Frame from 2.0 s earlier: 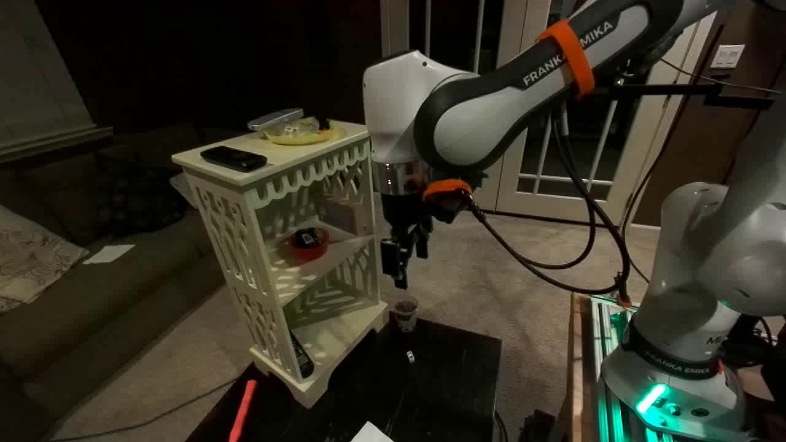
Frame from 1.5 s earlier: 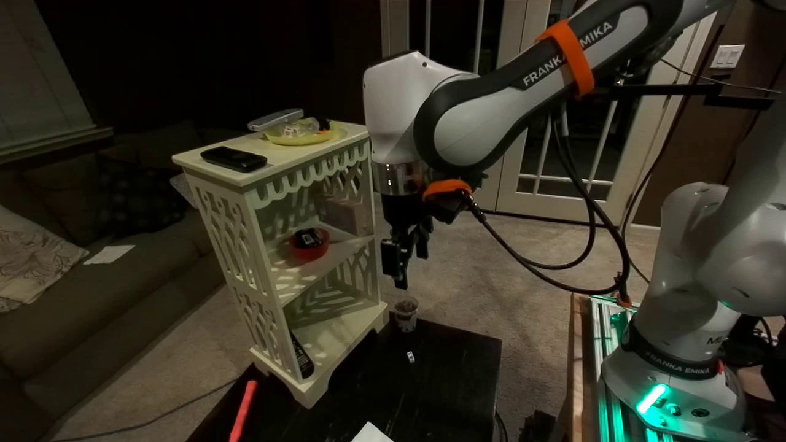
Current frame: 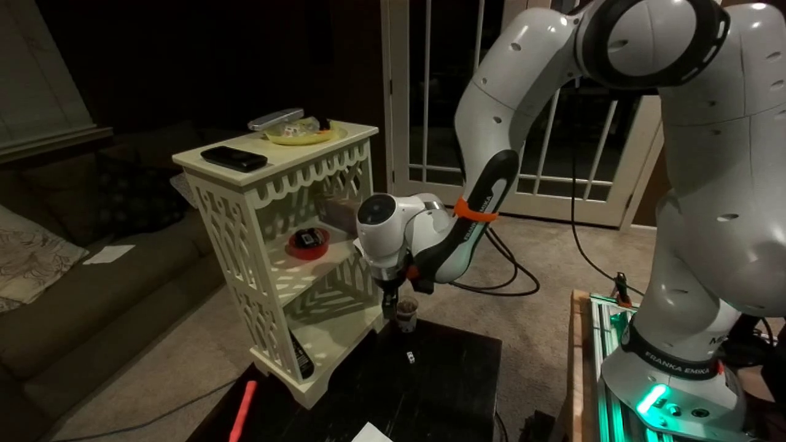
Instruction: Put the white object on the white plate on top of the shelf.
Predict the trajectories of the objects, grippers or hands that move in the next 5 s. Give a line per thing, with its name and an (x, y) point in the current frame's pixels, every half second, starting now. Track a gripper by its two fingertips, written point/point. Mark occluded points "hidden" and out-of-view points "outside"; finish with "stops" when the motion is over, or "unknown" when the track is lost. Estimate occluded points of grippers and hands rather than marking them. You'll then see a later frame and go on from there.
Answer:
gripper: (395, 283)/(392, 313) (397, 287)/(397, 318) (400, 354)/(412, 386) (396, 366)/(413, 393) (386, 358)/(404, 381) (391, 347)/(411, 363) (394, 349)/(414, 365) (396, 345)/(415, 360) (399, 344)/(415, 362) stops

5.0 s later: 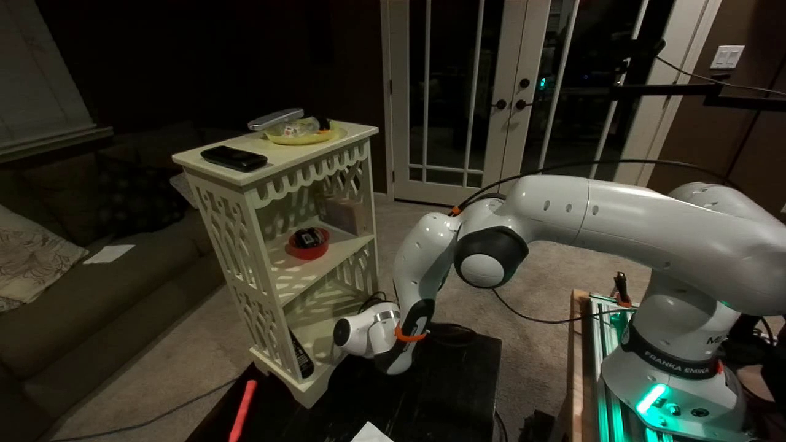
gripper: (402, 342)/(416, 362) (405, 341)/(418, 362) (411, 343)/(423, 365) (411, 344)/(423, 365) (413, 343)/(426, 361) (415, 351)/(426, 372) (415, 351)/(426, 372) (405, 347)/(416, 368) (401, 345)/(414, 367) (404, 340)/(419, 361) (410, 341)/(425, 362)

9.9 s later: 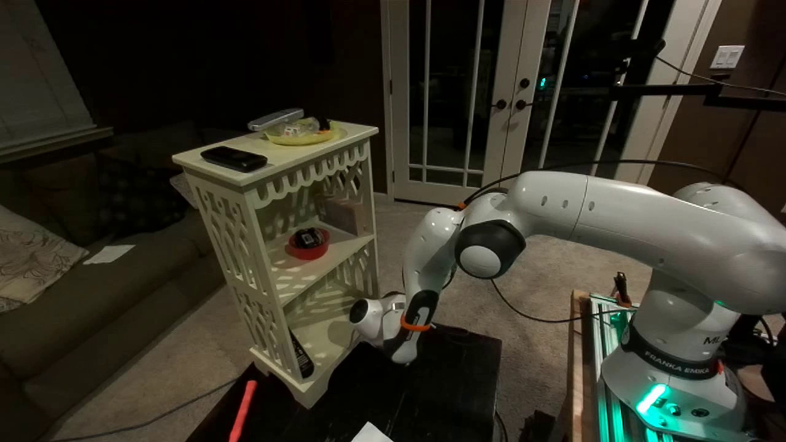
small white block: hidden hidden (409, 344) (416, 349) (427, 351) (435, 338) (439, 332) (445, 305) (443, 275) (429, 258) (421, 223)
gripper: (410, 350)/(416, 363) (410, 352)/(414, 360) (410, 346)/(415, 352) (416, 344)/(423, 347) (425, 348)/(434, 348) (433, 337)/(443, 336) (436, 333)/(446, 332) (446, 307)/(456, 305) (443, 272)/(452, 271) (433, 265)/(442, 263) (418, 225)/(426, 224)

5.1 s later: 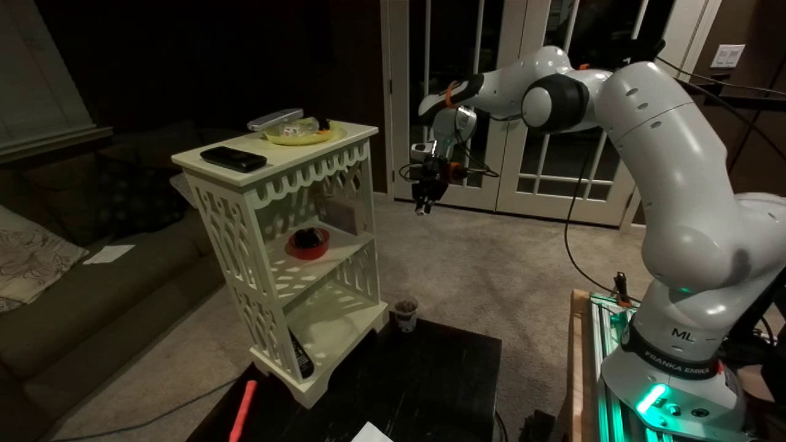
small white block: (420, 211) (434, 169) (440, 141) (432, 132) (424, 126) (411, 67) (421, 2) hidden hidden hidden hidden
gripper: (421, 214)/(429, 214) (434, 171)/(442, 173) (442, 144)/(451, 142) (430, 136)/(438, 132) (424, 132)/(432, 129) (408, 74)/(416, 71) (418, 10)/(427, 11) outside outside outside outside

